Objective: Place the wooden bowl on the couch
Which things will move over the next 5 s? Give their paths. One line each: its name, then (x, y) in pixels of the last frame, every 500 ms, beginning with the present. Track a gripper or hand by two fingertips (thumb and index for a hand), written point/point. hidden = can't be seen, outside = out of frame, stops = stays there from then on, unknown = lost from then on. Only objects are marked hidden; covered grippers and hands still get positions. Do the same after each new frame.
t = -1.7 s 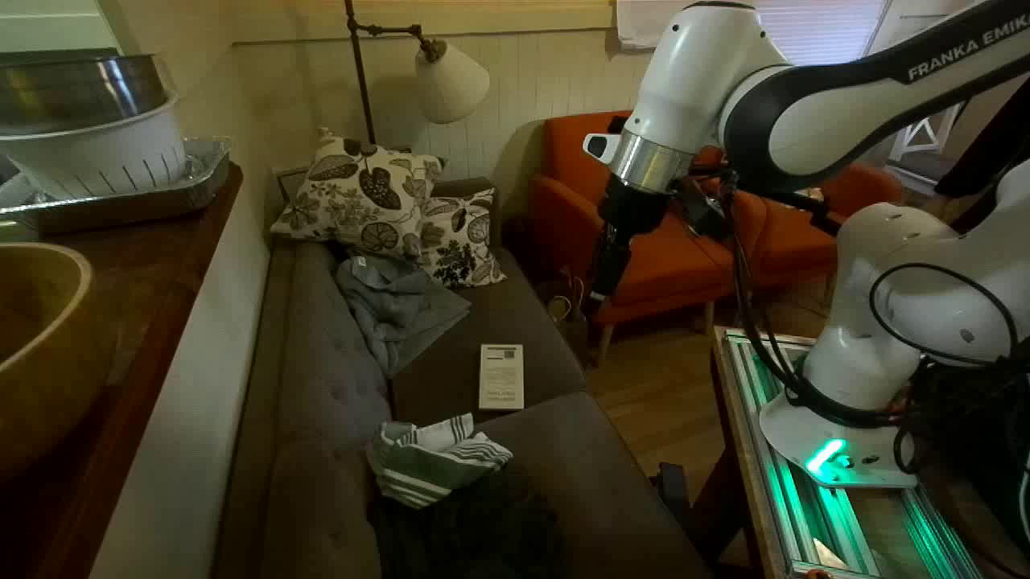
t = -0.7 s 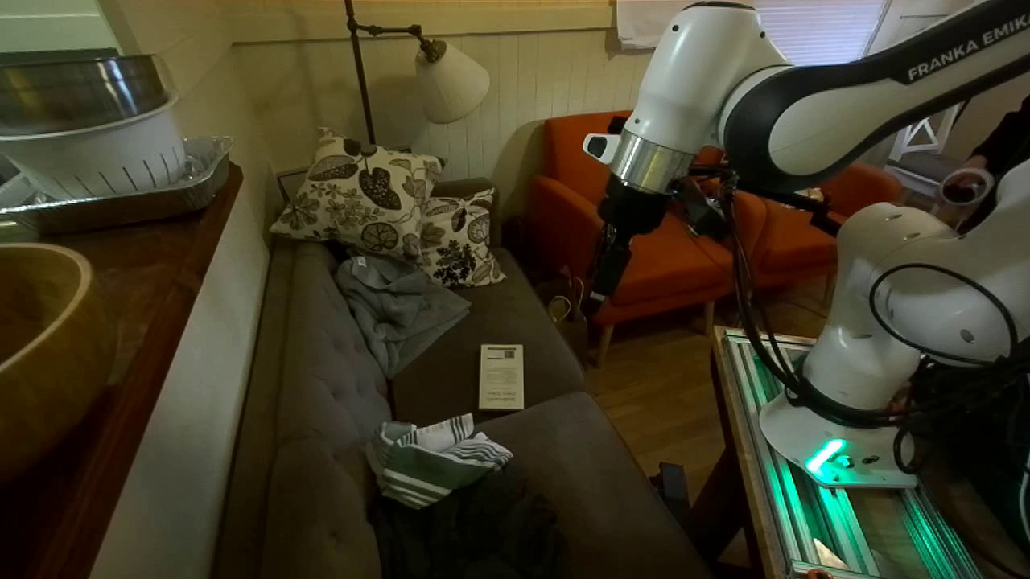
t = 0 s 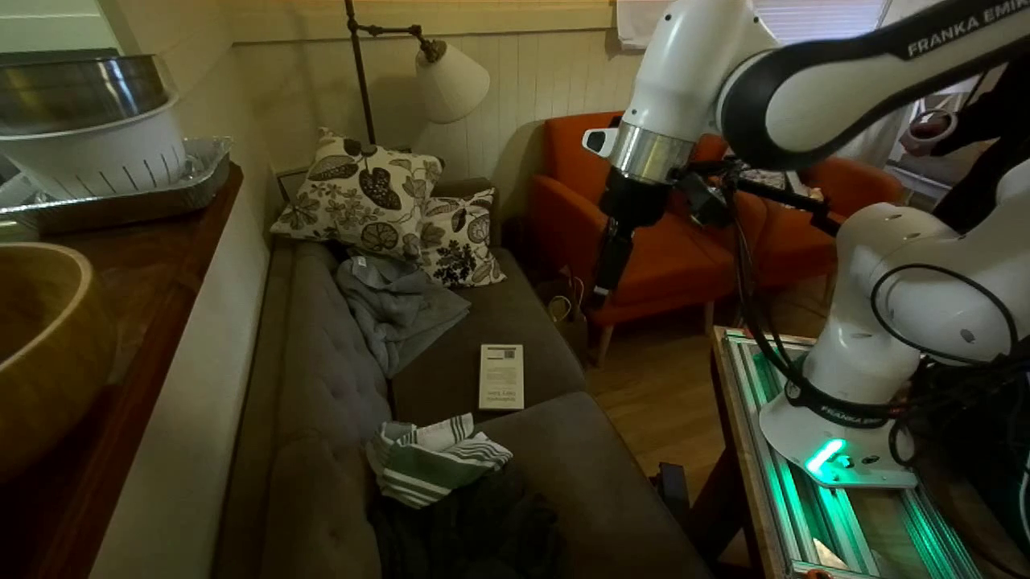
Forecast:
human hand: (929, 124)/(914, 138) (933, 120)/(921, 134) (953, 104)/(943, 118) (975, 101)/(963, 115) (976, 113)/(962, 125) (963, 115)/(946, 129) (933, 156)/(917, 171) outside outside outside outside
gripper: (596, 278)/(591, 306) (639, 194)/(634, 185) (709, 69)/outside (733, 57)/outside outside outside outside (405, 3)/outside (261, 82)/(127, 12) (220, 111)/(73, 44) (213, 111)/(65, 44)

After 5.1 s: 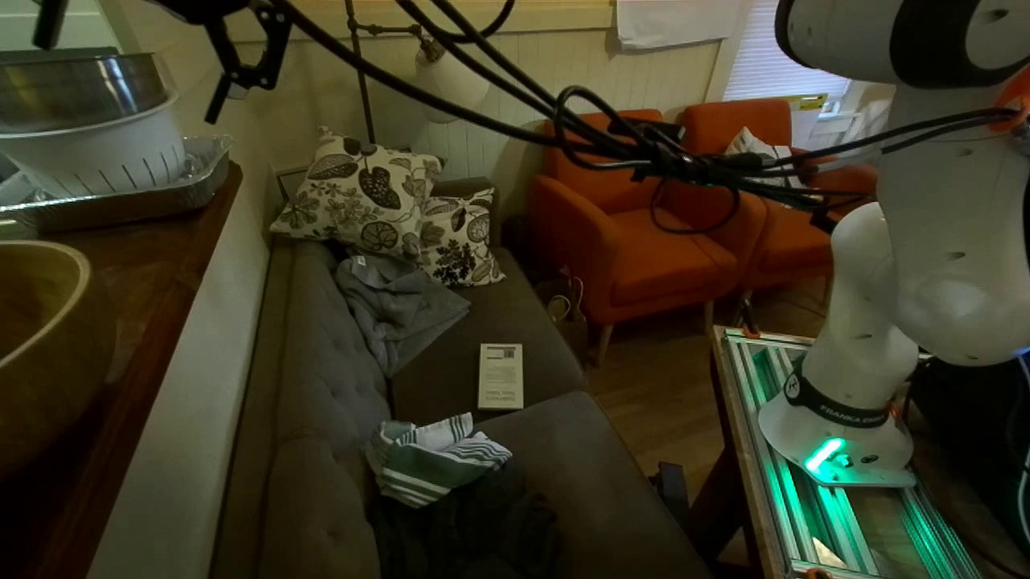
wooden bowl: (23, 354) (23, 354) (23, 354) (23, 354) (23, 354) (23, 354) (23, 354) (22, 354) (19, 354) (21, 268) (22, 182)
human hand: outside outside (959, 154)/(948, 167) (957, 154)/(944, 166) (966, 131)/(949, 149) (971, 141)/(955, 157) (973, 143)/(956, 158) (974, 140)/(957, 154) (982, 111)/(966, 129) outside outside
gripper: (206, 117)/(56, 49) (166, 245)/(7, 218) (156, 287)/outside (164, 300)/(15, 295) (165, 289)/(21, 280) (152, 283)/(14, 262) (153, 322)/(29, 310) (124, 336)/(70, 332) (113, 339)/(91, 338) (98, 279)/(74, 276) (115, 170)/(94, 161)

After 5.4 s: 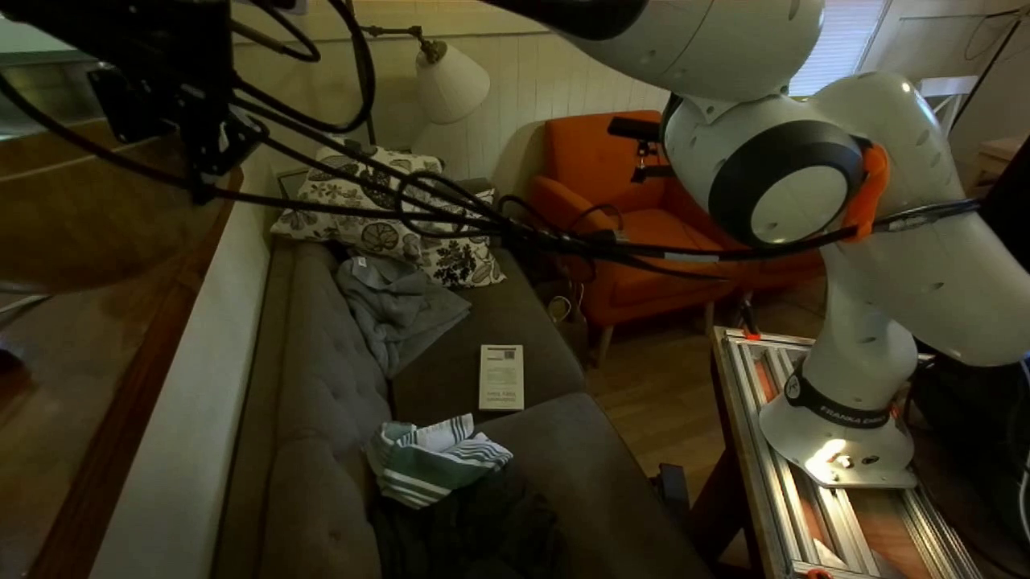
wooden bowl: (77, 203) (161, 258) (219, 275) (290, 274) (361, 257) (368, 276) (349, 296) (368, 318) (394, 340) (420, 359) (442, 373)
human hand: outside outside outside (1010, 75)/(994, 89) (993, 68)/(977, 84) (993, 71)/(977, 87) (977, 88)/(960, 104) (977, 85)/(959, 100) (979, 79)/(961, 92) (985, 85)/(967, 98) (995, 103)/(977, 118)
gripper: (204, 194)/(188, 187) (285, 240)/(274, 234) (307, 268)/(297, 263) (344, 272)/(338, 267) (393, 255)/(391, 251) (377, 271)/(377, 268) (375, 289)/(372, 286) (383, 302)/(380, 300) (406, 335)/(404, 332) (439, 354)/(438, 351) (440, 375)/(441, 372)

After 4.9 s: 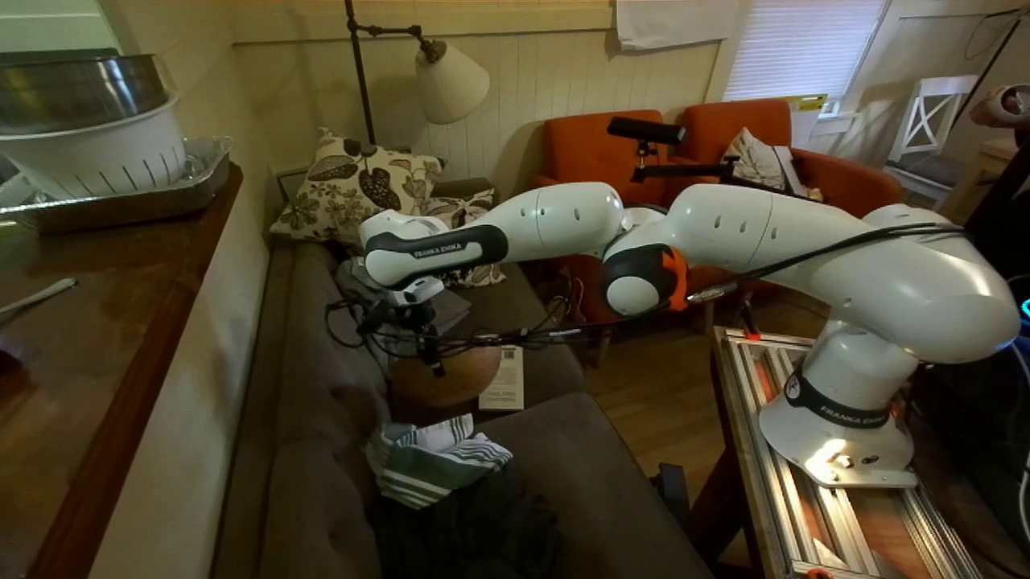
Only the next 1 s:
wooden bowl: (444, 372) (427, 381) (421, 387)
gripper: (444, 373)/(444, 370) (421, 388)/(421, 385) (426, 388)/(426, 384)

